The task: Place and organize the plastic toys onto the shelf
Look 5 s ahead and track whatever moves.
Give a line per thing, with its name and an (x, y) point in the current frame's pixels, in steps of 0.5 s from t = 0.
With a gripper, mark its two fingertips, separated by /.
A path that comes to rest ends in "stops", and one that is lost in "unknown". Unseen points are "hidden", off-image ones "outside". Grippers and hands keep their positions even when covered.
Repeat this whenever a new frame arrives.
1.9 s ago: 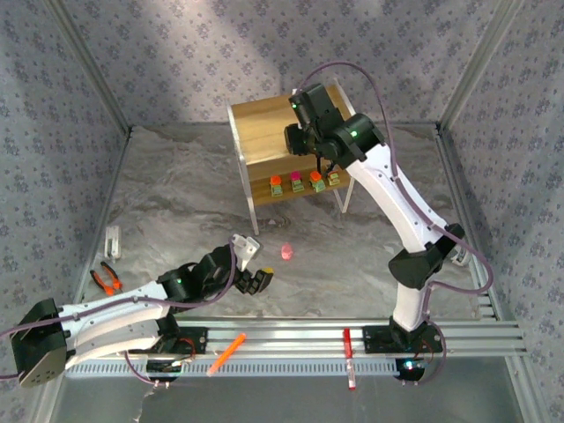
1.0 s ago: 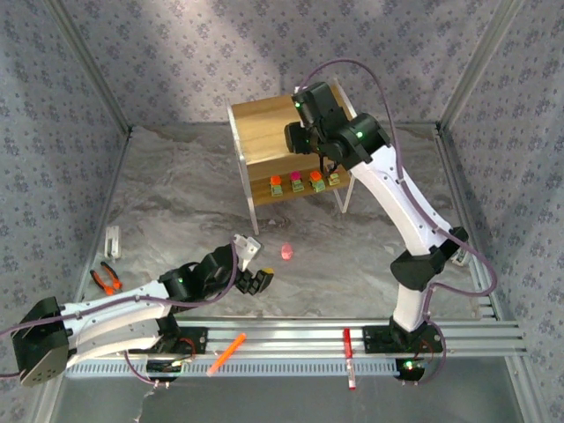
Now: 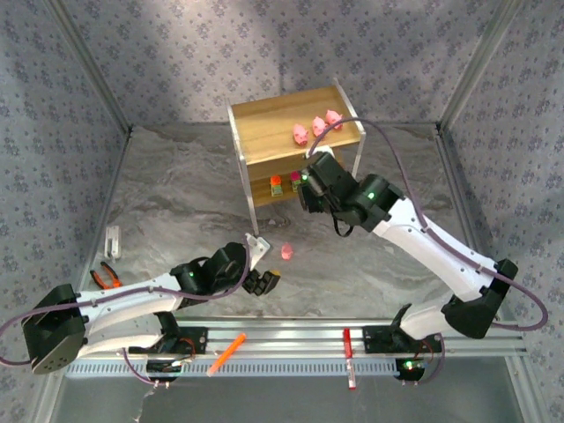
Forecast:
robot's left gripper: (257, 255)/(277, 273) (256, 254)/(277, 272) (253, 247)/(275, 265) (247, 243)/(270, 260) stops
robot's right gripper: (307, 190)/(325, 186) (300, 222)/(317, 219) (291, 239)/(309, 236) (279, 250)/(297, 247) (277, 256)/(295, 255) (278, 256)/(296, 255) (280, 254)/(295, 254) (281, 254)/(295, 253) (281, 252)/(293, 252) (284, 252)/(293, 251) (290, 245)/(298, 244)

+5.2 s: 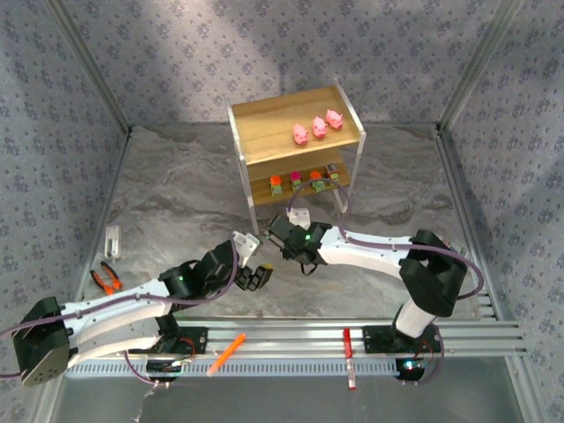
robot's left gripper: (247, 248)/(269, 265) (252, 251)/(273, 269) (253, 251)/(274, 268) (250, 245)/(272, 262) (242, 241)/(266, 257) (227, 238)/(253, 251) (219, 237)/(246, 248) stops
robot's right gripper: (293, 243)/(302, 242) (301, 234)/(310, 233) (298, 213)/(307, 212) (294, 195)/(304, 193) (287, 182)/(297, 180) (276, 169)/(286, 166) (271, 154)/(282, 151) (277, 140)/(288, 138) (272, 143)/(283, 140) stops

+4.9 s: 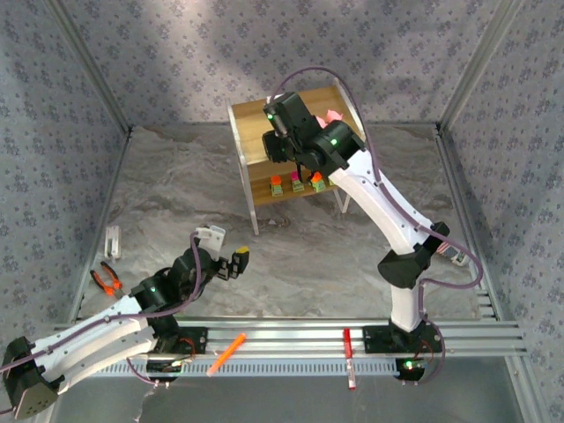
robot's right gripper: (273, 142)/(286, 138) (271, 142)/(285, 138) (269, 142)/(287, 137) (268, 143)/(287, 137) (269, 142)/(290, 136) (280, 140)/(303, 133) (303, 159)/(327, 152) (331, 186)/(355, 183) (335, 205)/(361, 203) (329, 219)/(360, 217) (325, 226)/(360, 223)

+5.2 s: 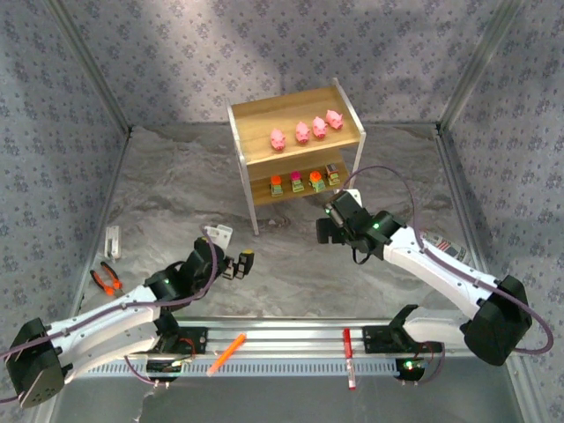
robot's left gripper: (218, 241)/(248, 251) (211, 237)/(242, 244) (205, 233)/(237, 241) (194, 217)/(228, 224) (182, 210)/(215, 215) (164, 204)/(197, 203) (156, 204)/(187, 201) (162, 204)/(192, 202) stops
robot's right gripper: (326, 228)/(360, 226) (327, 230)/(361, 228) (329, 224)/(363, 221) (335, 221)/(369, 216) (348, 214)/(384, 210) (362, 209)/(398, 208) (369, 210)/(404, 210) (368, 207)/(402, 208) (382, 197)/(415, 201) (376, 200)/(407, 201) (373, 198)/(404, 198)

